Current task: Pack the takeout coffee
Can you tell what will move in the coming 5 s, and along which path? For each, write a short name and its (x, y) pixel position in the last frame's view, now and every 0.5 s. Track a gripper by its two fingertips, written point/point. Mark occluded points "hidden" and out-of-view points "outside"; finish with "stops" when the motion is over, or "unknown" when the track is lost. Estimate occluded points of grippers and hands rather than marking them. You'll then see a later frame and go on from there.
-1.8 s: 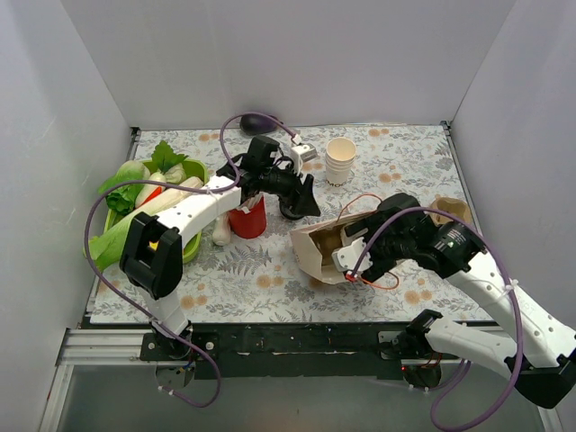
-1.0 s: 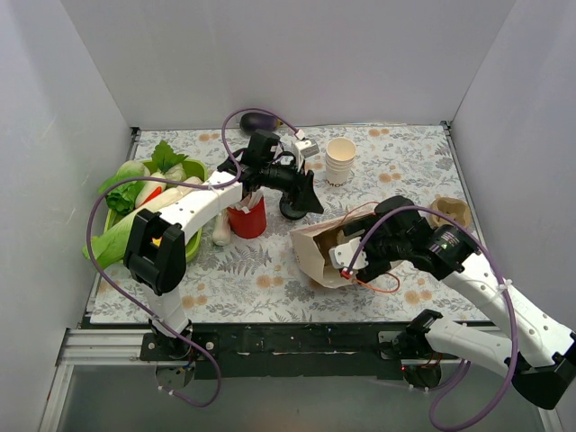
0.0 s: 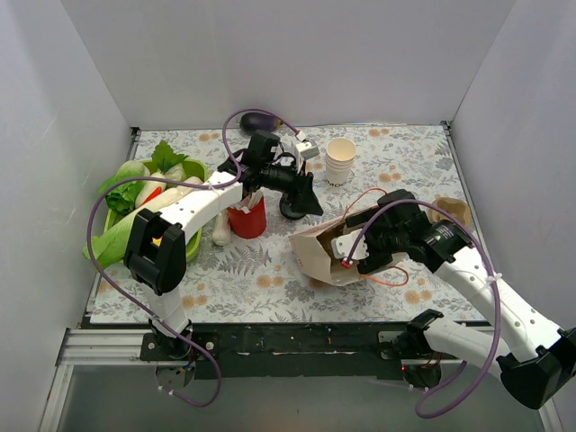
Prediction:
coffee cup with white lid: (347, 236) (346, 233) (346, 234) (347, 236) (350, 243) (353, 248) (356, 247) (357, 246) (358, 246) stops
robot's left gripper: (318, 202)/(323, 212) (316, 205)/(322, 214) (315, 205)/(320, 214) (312, 204)/(318, 212) (308, 202)/(313, 210) (304, 209)/(310, 217) (301, 212)/(307, 221) (299, 212)/(306, 221) (299, 202)/(306, 213) (300, 193)/(307, 206) (299, 193)/(307, 206)
robot's right gripper: (363, 250)/(356, 221) (359, 248)/(352, 220) (360, 248)/(352, 220) (359, 246)/(351, 219) (361, 249)/(350, 223) (365, 257)/(351, 232) (363, 258)/(349, 234) (361, 257)/(348, 233) (363, 259)/(352, 233) (362, 260)/(353, 230) (357, 247)/(353, 214)

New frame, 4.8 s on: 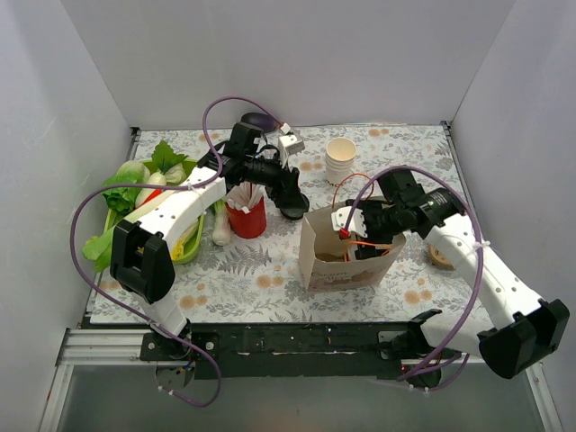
white wrapped straw: (248, 198) (248, 198) (248, 198) (248, 198) (248, 198) (248, 198) (248, 198) (248, 198) (242, 176) (243, 168) (278, 187)
robot's left gripper: (300, 192)/(307, 205) (298, 194)/(306, 207) (295, 186)/(305, 202) (267, 156)/(286, 175) (246, 169)/(260, 181) (254, 175)/(265, 183) (260, 176)/(267, 181) (263, 180)/(266, 182) (259, 157)/(260, 158) (230, 131)/(231, 132) (274, 152)/(274, 154)
robot's right gripper: (360, 254)/(354, 222) (358, 247)/(354, 214) (358, 234)/(358, 199) (356, 205)/(368, 168) (361, 168)/(387, 133) (367, 162)/(395, 130) (374, 162)/(403, 131) (372, 165)/(400, 135) (370, 164)/(398, 133) (370, 158)/(398, 132) (379, 155)/(409, 132)

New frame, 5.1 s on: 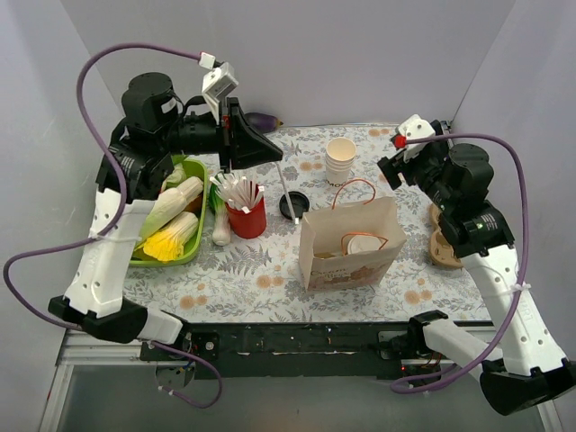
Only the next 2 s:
white wrapped straw: (287, 193) (317, 171) (323, 205) hidden hidden
robot's left gripper: (283, 153)/(283, 154) (299, 133)/(299, 135) (319, 163)/(319, 164) (318, 118)/(334, 148) (215, 115)/(251, 131)
robot's right gripper: (384, 156)/(415, 134) (392, 161)/(424, 140) (390, 159)/(422, 139) (396, 164)/(427, 145) (400, 159)/(438, 146)

